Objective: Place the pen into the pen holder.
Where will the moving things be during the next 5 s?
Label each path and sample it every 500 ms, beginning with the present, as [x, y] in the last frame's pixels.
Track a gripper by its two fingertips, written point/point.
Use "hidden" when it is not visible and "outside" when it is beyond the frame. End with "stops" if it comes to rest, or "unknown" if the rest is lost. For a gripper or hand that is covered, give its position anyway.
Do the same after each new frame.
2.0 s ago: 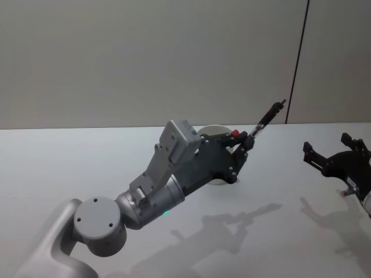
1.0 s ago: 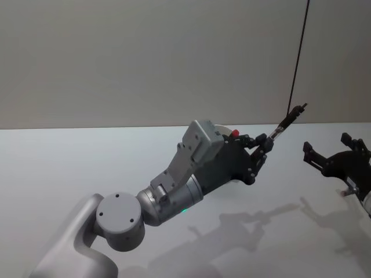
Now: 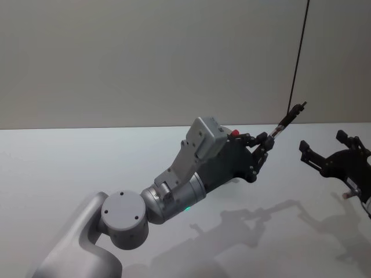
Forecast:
robot's right gripper: [304, 151]/[340, 140] [299, 152]/[333, 140] [303, 153]/[335, 140] [309, 154]/[340, 140] [319, 145]/[347, 135] [322, 137]/[346, 131] [306, 140]/[327, 135] [290, 143]/[310, 137] [285, 144]/[303, 136] [287, 142]/[305, 133] [294, 135]/[311, 128]

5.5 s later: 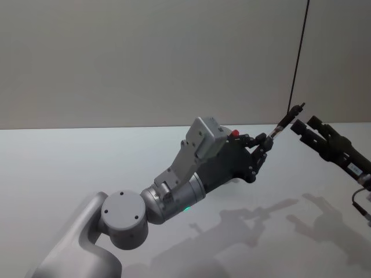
black and clear pen: [279, 129] [279, 129] [279, 129] [279, 129] [279, 129] [279, 129] [279, 129] [279, 129] [279, 129] [279, 130] [280, 140]
robot's right gripper: [295, 131]/[311, 126] [292, 131]/[309, 126] [290, 130]/[306, 125] [288, 131]/[304, 126] [286, 130]/[302, 125] [281, 129]/[297, 123] [276, 127]/[292, 122] [274, 128]/[289, 123] [274, 131]/[289, 126] [278, 130]/[285, 127] [282, 130]/[284, 129]

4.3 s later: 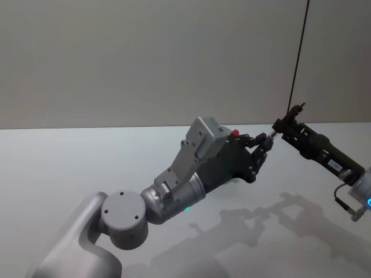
black and clear pen: [279, 129] [279, 131] [282, 153] [283, 152] [288, 148] [296, 138] [305, 127] [307, 113] [298, 103] [289, 95] [284, 89]
robot's right gripper: [276, 130]/[287, 126] [281, 129]/[284, 128] [282, 129]/[284, 128] [283, 129]/[286, 128] [287, 125]/[290, 124] [295, 118]/[298, 116] [301, 106]/[305, 104] [302, 92]/[306, 90] [293, 84]/[297, 81] [284, 75]/[287, 72] [279, 69]/[283, 66]

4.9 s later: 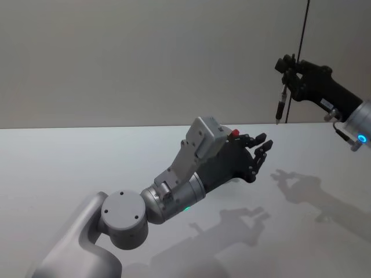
black and clear pen: [285, 89] [280, 88] [276, 86] [270, 85] [261, 86] [254, 87] [247, 91] [242, 97] [237, 104] [235, 107] [231, 123]
robot's right gripper: [280, 70]/[284, 67] [277, 67]/[281, 64] [274, 67]/[278, 64] [264, 66]/[268, 64] [255, 67]/[258, 65] [249, 69]/[252, 66] [242, 73]/[245, 70] [235, 79]/[238, 76] [231, 85]/[234, 83] [228, 89]/[231, 87] [226, 89]/[232, 84]

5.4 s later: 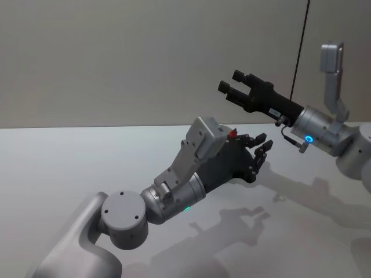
robot's left gripper: [264, 144]/[268, 148] [264, 144]/[268, 148] [264, 144]/[268, 148] [258, 143]/[262, 147] [225, 140]/[230, 143] [192, 140]/[198, 143] [168, 142]/[174, 145] stops
robot's right gripper: [222, 91]/[235, 81] [219, 94]/[238, 79] [220, 94]/[238, 79] [220, 95]/[239, 81] [224, 104]/[244, 91] [229, 115]/[251, 102] [236, 124]/[259, 112] [243, 134]/[269, 122] [251, 143]/[279, 131] [260, 151]/[291, 139] [270, 158]/[304, 146]

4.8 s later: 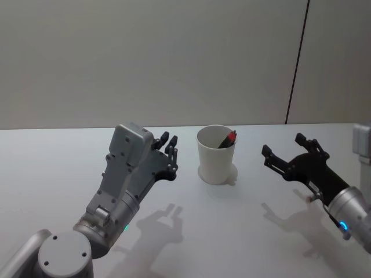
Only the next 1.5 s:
robot's right gripper: [266, 155]/[299, 143] [277, 162]/[312, 149] [285, 166]/[323, 153] [285, 166]/[323, 153]

